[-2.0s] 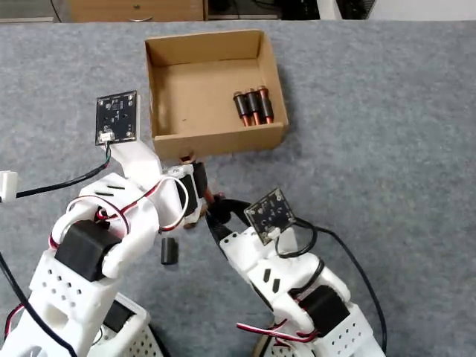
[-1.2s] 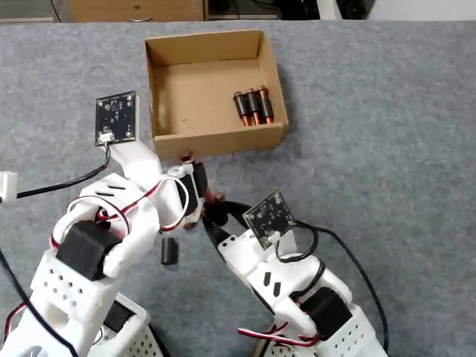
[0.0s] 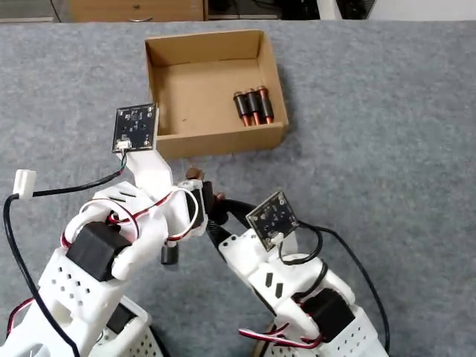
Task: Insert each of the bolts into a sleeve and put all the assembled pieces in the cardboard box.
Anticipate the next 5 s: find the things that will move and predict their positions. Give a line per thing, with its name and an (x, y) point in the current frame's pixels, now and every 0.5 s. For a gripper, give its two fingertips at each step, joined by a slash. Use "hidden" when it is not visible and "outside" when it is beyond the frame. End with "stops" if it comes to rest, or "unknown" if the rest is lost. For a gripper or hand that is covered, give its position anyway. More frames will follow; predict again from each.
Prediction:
copper bolt: (205, 194) (208, 196) (233, 198) (253, 190) (266, 163) (264, 116) (263, 87) hidden hidden hidden hidden
black sleeve: (219, 213) (221, 213) (233, 201) (252, 190) (265, 161) (263, 111) (261, 82) hidden hidden hidden hidden
left gripper: (199, 196)/(211, 192) (199, 196)/(237, 187) (173, 172)/(207, 162) (118, 159)/(141, 151) (98, 202)/(110, 197) (105, 219)/(116, 214) (109, 229)/(120, 224) stops
right gripper: (209, 216)/(225, 205) (212, 215)/(228, 204) (224, 202)/(241, 193) (242, 189)/(260, 183) (255, 161)/(274, 156) (254, 114)/(271, 110) (249, 92)/(264, 88) (237, 106)/(251, 101) (230, 115)/(243, 109) (226, 118)/(242, 110) (233, 103)/(252, 95)

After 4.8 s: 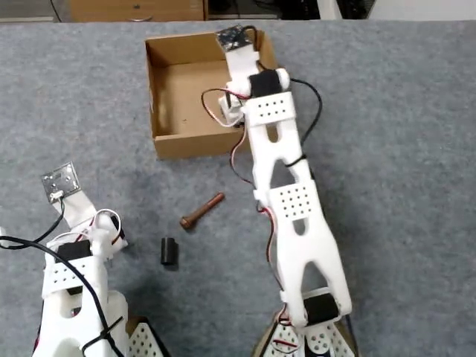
left gripper: (109, 229)/(120, 224) (109, 229)/(120, 224) (108, 229)/(119, 224) (107, 229)/(118, 224) (78, 243)/(89, 235) (28, 280)/(36, 270) (7, 308)/(13, 298) (5, 312)/(11, 302) (4, 317)/(10, 306) stops
right gripper: (225, 116)/(244, 107) (244, 83)/(265, 77) (247, 119)/(271, 113) (250, 155)/(277, 149) (202, 198)/(225, 191) (163, 230)/(184, 221) (151, 243)/(171, 234) (153, 244)/(174, 237) (156, 246)/(177, 239) (155, 248)/(177, 241) (152, 250)/(175, 243)

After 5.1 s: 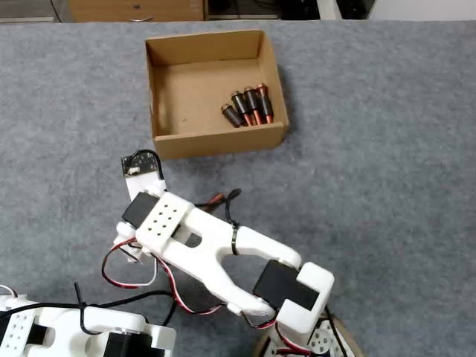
black sleeve: hidden hidden (170, 251) (177, 226) hidden hidden (330, 88) (350, 166) (372, 193) (373, 216) (349, 211)
left gripper: (3, 318)/(9, 308) (3, 318)/(9, 308) (3, 318)/(9, 308) (3, 318)/(9, 308) (3, 318)/(9, 308) (5, 310)/(11, 299) (27, 275)/(36, 267) (80, 204)/(94, 202) (129, 195)/(147, 199) (179, 192)/(198, 200) (198, 197)/(215, 206)
right gripper: (152, 251)/(174, 244) (156, 255)/(177, 250) (162, 254)/(177, 251) (170, 229)/(185, 226) (179, 168)/(196, 163) (251, 101)/(275, 102) (311, 91)/(341, 98) (331, 167)/(360, 175) (354, 193)/(382, 202) (356, 214)/(384, 224) (333, 210)/(359, 218)

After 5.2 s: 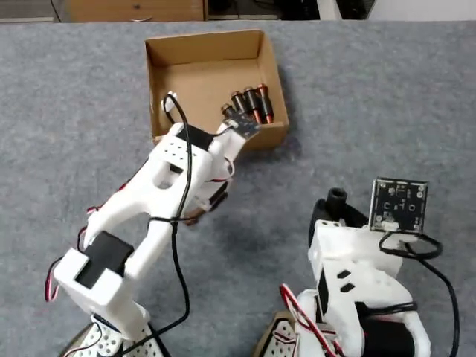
copper bolt: (204, 208) (204, 208) (205, 208) (199, 204) (193, 200) (187, 196) (186, 209) (185, 213) (189, 207) (192, 201) (194, 196)
left gripper: (196, 199)/(212, 210) (196, 203)/(210, 213) (202, 205)/(210, 214) (195, 200)/(200, 210) (188, 195)/(189, 205) (181, 190)/(178, 201) (181, 204)/(179, 214) (181, 207)/(179, 218) (184, 198)/(182, 211) (179, 183)/(183, 188) (168, 165)/(183, 157)

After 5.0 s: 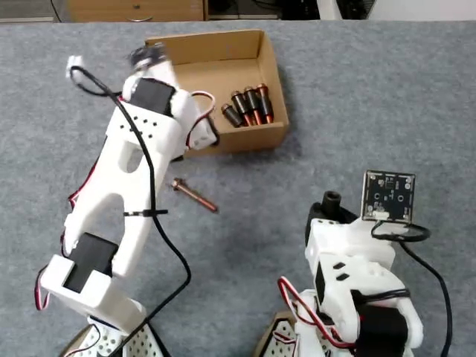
copper bolt: (194, 196) (194, 196) (194, 196) (194, 195) (189, 194) (179, 177) (174, 136) (169, 126) (181, 145) (198, 158) (197, 160)
black sleeve: (330, 205) (330, 205) (330, 205) (330, 205) (330, 205) (330, 204) (331, 201) (293, 193) (254, 199) (222, 210) (216, 214)
left gripper: (168, 165)/(183, 157) (167, 196)/(190, 175) (175, 211)/(198, 188) (183, 208)/(200, 191) (184, 201)/(193, 191) (174, 182)/(184, 173) (168, 138)/(177, 131) (165, 129)/(177, 123) (176, 145)/(188, 141) (193, 158)/(205, 155) (193, 159)/(205, 156)
right gripper: (315, 206)/(341, 210) (315, 206)/(341, 210) (315, 206)/(341, 210) (315, 206)/(341, 210) (315, 206)/(341, 210) (316, 205)/(342, 209) (316, 202)/(342, 207) (280, 194)/(303, 193) (243, 202)/(263, 194) (212, 215)/(230, 205) (206, 219)/(224, 208)

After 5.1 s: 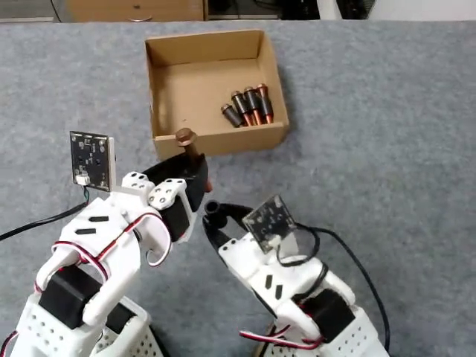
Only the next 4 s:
copper bolt: (196, 160) (199, 173) (199, 175) (198, 178) (198, 184) (204, 193) (210, 202) (212, 207) hidden
left gripper: (192, 158)/(204, 156) (194, 170)/(206, 167) (194, 170)/(206, 168) (191, 174)/(203, 171) (192, 180)/(204, 177) (197, 187)/(214, 186) (202, 193)/(226, 194) (202, 193)/(234, 195) (199, 190)/(229, 193)

